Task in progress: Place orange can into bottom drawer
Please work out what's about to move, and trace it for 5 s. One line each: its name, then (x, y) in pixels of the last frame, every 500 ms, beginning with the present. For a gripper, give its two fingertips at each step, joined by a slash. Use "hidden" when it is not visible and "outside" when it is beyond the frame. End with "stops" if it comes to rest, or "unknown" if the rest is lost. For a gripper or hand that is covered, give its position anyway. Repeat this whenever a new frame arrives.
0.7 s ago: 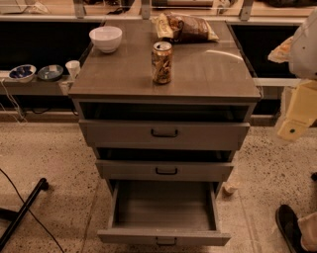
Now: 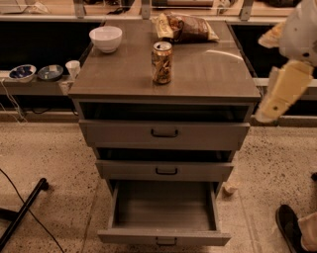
orange can: (162, 63) (162, 63) (162, 63) (162, 63) (162, 63) (162, 63) (163, 61) (164, 59) (167, 72) (169, 94) (172, 114)
robot gripper: (262, 119)/(260, 42) (224, 97)/(223, 38) (186, 76)/(185, 35) (159, 62)/(159, 35) (153, 66)/(157, 40) (148, 69)/(154, 46) (147, 65)/(153, 45) (149, 55)/(153, 42) (153, 67)/(157, 54) (155, 89)/(160, 76) (158, 111)/(163, 97)

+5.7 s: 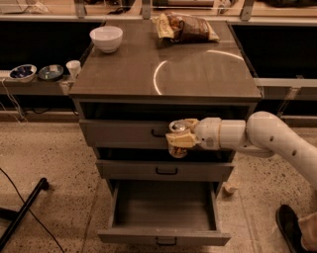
orange can: (178, 139) (177, 147) (175, 161) (172, 175) (171, 187) (171, 196) (168, 196) (159, 199) (154, 202) stops
robot gripper: (167, 137)/(173, 125) (167, 146)/(172, 132) (165, 162)/(170, 147) (163, 178)/(168, 162) (163, 192)/(167, 176) (163, 203)/(167, 187) (161, 203)/(165, 187) (152, 206)/(156, 192) (147, 208)/(151, 195) (148, 208)/(152, 192) (146, 210)/(152, 190)

